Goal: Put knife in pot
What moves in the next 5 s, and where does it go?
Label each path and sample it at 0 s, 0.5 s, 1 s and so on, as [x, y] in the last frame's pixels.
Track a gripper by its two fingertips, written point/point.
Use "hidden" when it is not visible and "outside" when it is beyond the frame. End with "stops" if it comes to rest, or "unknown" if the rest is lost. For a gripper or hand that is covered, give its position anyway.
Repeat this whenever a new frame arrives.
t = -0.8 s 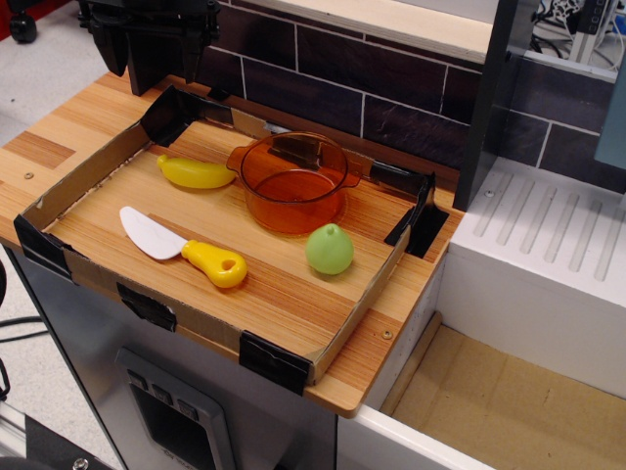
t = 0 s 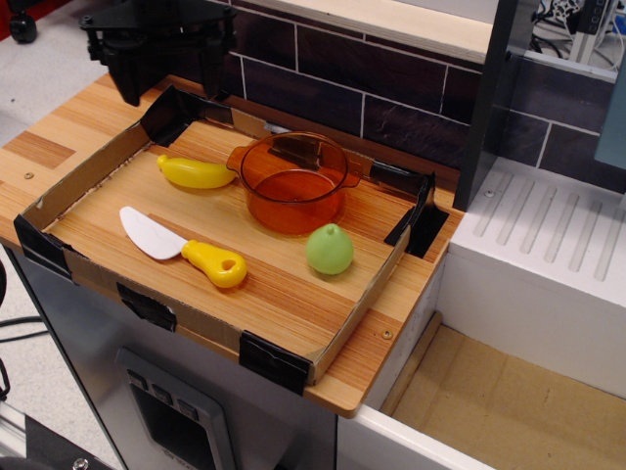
toy knife with yellow handle and white blade: [184, 249] [184, 249] [184, 249] [184, 249] [184, 249] [182, 251] [177, 222] [179, 178] [215, 127] [234, 135] [253, 147]
black robot gripper: [133, 104]/[211, 96] [141, 157]/[219, 132] [161, 214]/[229, 174] [172, 257]/[233, 211] [177, 286]/[235, 243] [194, 288]/[232, 259] [196, 258]/[229, 231] [205, 211]/[234, 183] [250, 153]/[270, 127] [270, 160]/[288, 133] [289, 172]/[306, 145]

